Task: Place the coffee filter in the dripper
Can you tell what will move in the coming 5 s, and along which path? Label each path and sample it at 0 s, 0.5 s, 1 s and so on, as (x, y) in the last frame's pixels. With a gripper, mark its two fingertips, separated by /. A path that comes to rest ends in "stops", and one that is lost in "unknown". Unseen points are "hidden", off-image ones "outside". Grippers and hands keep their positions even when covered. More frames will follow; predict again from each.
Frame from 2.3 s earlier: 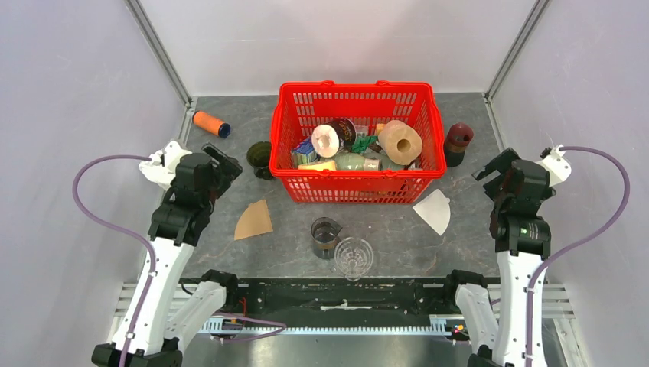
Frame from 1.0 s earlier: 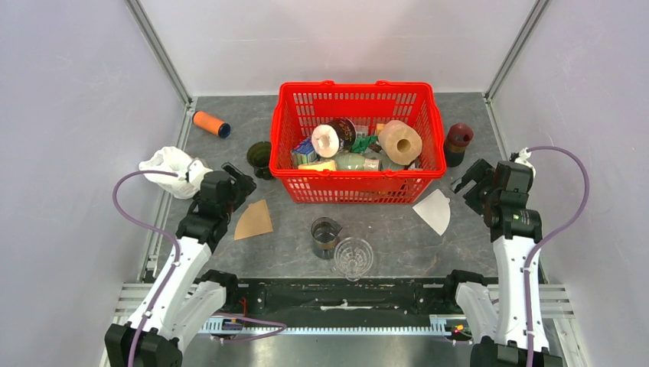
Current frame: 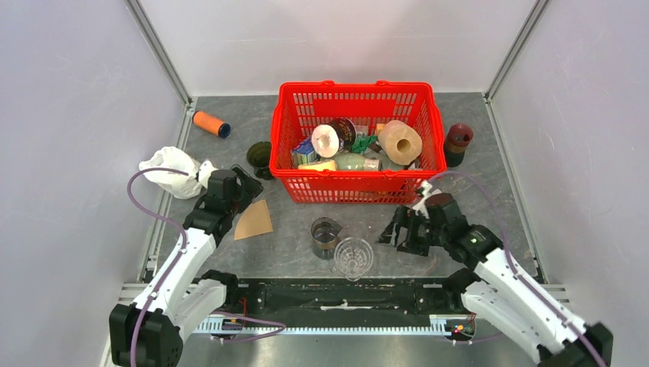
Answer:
clear glass dripper: (354, 259) (354, 259) (353, 256) (353, 252) (356, 243) (349, 220) (335, 214) (326, 214) (323, 220) stops
robot's left gripper: (239, 201)/(258, 183) (244, 209)/(262, 191) (247, 210)/(266, 193) (247, 211)/(266, 193) (248, 212)/(267, 194) (248, 214)/(267, 196) (250, 215)/(269, 198) stops
robot's right gripper: (376, 241)/(396, 248) (361, 250)/(380, 250) (363, 249)/(369, 249) (365, 248)/(365, 248) (372, 236)/(372, 236) (363, 208)/(363, 208) (344, 204)/(344, 204) (339, 202)/(339, 201) (334, 208)/(334, 208) (332, 208)/(335, 207) (329, 210)/(337, 207)

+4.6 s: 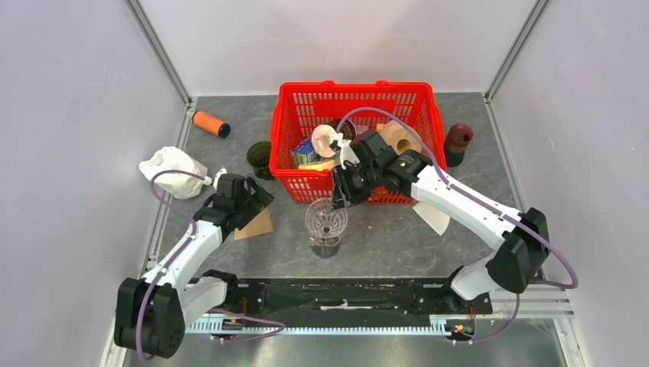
robot's left gripper: (252, 215)/(271, 198) (253, 215)/(272, 198) (253, 214)/(272, 197) (253, 214)/(272, 196) (253, 214)/(272, 196) (250, 209)/(269, 191) (250, 210)/(269, 192) (250, 210)/(269, 193) (250, 211)/(269, 194) (247, 211)/(266, 193) (239, 200)/(257, 181)
robot's right gripper: (332, 208)/(336, 207) (324, 212)/(339, 206) (334, 204)/(355, 193) (385, 182)/(416, 178) (443, 178)/(474, 190) (447, 202)/(471, 220) (441, 211)/(458, 226) (441, 208)/(453, 219) (442, 208)/(448, 212) (442, 209)/(442, 209) (451, 195)/(451, 195)

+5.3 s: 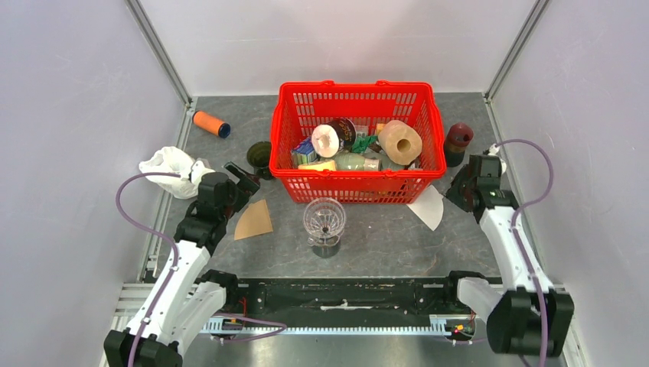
white paper coffee filter: (428, 207) (429, 208) (430, 210) (433, 205) (450, 176) (459, 152) (434, 147) (392, 154) (378, 153) (371, 167) (366, 182)
robot's left gripper: (239, 196)/(256, 177) (238, 197)/(256, 177) (235, 197)/(253, 177) (234, 196)/(252, 176) (229, 187)/(247, 167) (269, 139)/(285, 128) (328, 144)/(344, 146) (362, 162)/(378, 167) (375, 160)/(377, 160) (368, 167)/(368, 167) (361, 182)/(361, 182)
robot's right gripper: (445, 192)/(454, 199) (431, 203)/(448, 214) (435, 202)/(448, 211) (443, 206)/(443, 206) (462, 178)/(462, 178) (455, 150)/(455, 150) (452, 147)/(452, 147) (395, 156)/(395, 156) (380, 153)/(380, 153) (390, 156)/(417, 154) (389, 180)/(414, 166)

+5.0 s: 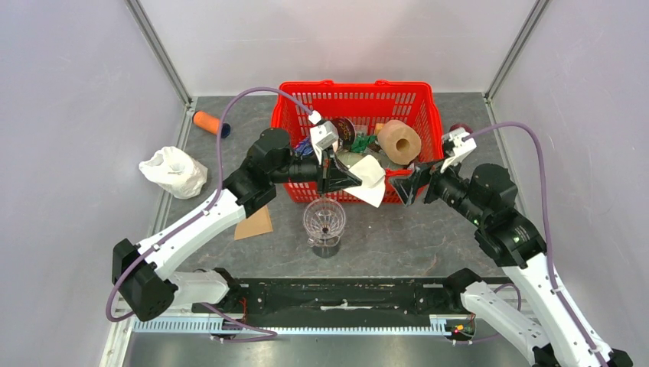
white paper coffee filter: (366, 181) (364, 186) (364, 187) (365, 187) (365, 189) (363, 197) (362, 198) (362, 198) (363, 198) (366, 196) (365, 193)
robot's left gripper: (362, 182)/(362, 182) (360, 186)/(360, 186) (360, 188)/(360, 188) (360, 189)/(360, 189) (360, 191)/(360, 191) (357, 196)/(357, 196) (358, 196)/(358, 196) (357, 197)/(357, 197) (360, 199)/(360, 199) (361, 195)/(361, 195) (361, 190)/(361, 190)
robot's right gripper: (391, 178)/(416, 165) (381, 175)/(403, 156) (383, 166)/(407, 151) (384, 167)/(409, 152) (377, 175)/(396, 159) (383, 189)/(390, 177) (379, 191)/(382, 185) (375, 196)/(375, 196) (369, 195)/(369, 195) (391, 187)/(397, 180) (381, 191)/(388, 183)

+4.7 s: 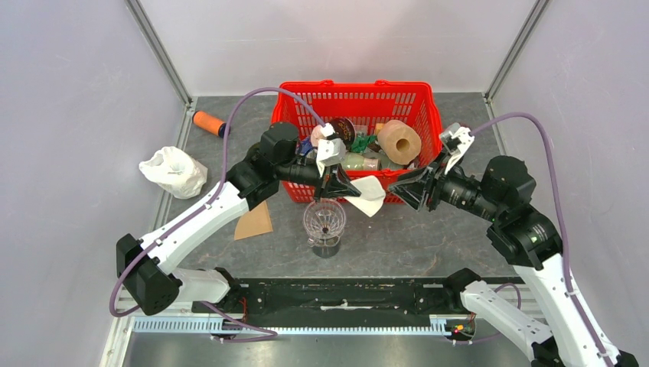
white paper coffee filter: (365, 196) (366, 191) (366, 187) (366, 185) (367, 185) (369, 181) (373, 177) (375, 181) (371, 190) (369, 198) (368, 203)
robot's left gripper: (361, 193)/(361, 193) (362, 189)/(362, 189) (362, 188)/(362, 188) (365, 189)/(365, 189) (374, 184)/(374, 184) (375, 183)/(375, 183) (375, 182)/(375, 182) (372, 184)/(372, 184) (366, 195)/(366, 195) (362, 202)/(362, 202) (361, 206)/(361, 206)
robot's right gripper: (388, 185)/(395, 177) (381, 188)/(386, 183) (384, 183)/(384, 183) (383, 172)/(383, 172) (377, 172)/(377, 172) (380, 170)/(380, 170) (375, 167)/(375, 167) (381, 172)/(400, 160) (401, 180)/(430, 172) (392, 192)/(416, 176) (385, 191)/(408, 172)

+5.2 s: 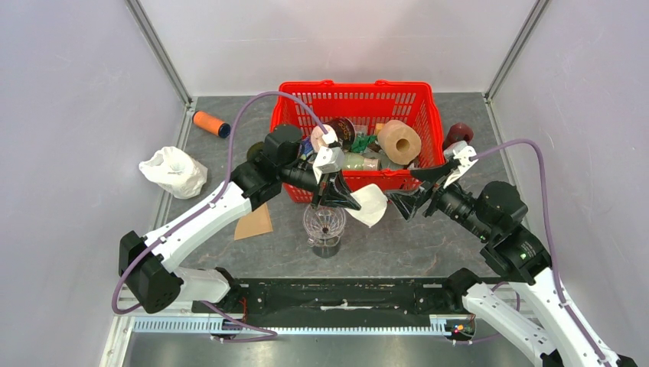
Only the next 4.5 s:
white paper coffee filter: (367, 205) (367, 205) (365, 205) (364, 213) (362, 216) (359, 220) (358, 219) (354, 213) (358, 209) (367, 204)
robot's right gripper: (386, 190)/(408, 172) (391, 200)/(411, 178) (385, 196)/(405, 174) (389, 189)/(412, 170) (377, 212)/(391, 186) (365, 215)/(373, 194) (359, 214)/(363, 195) (356, 214)/(360, 200) (364, 210)/(375, 190) (398, 197)/(420, 177)

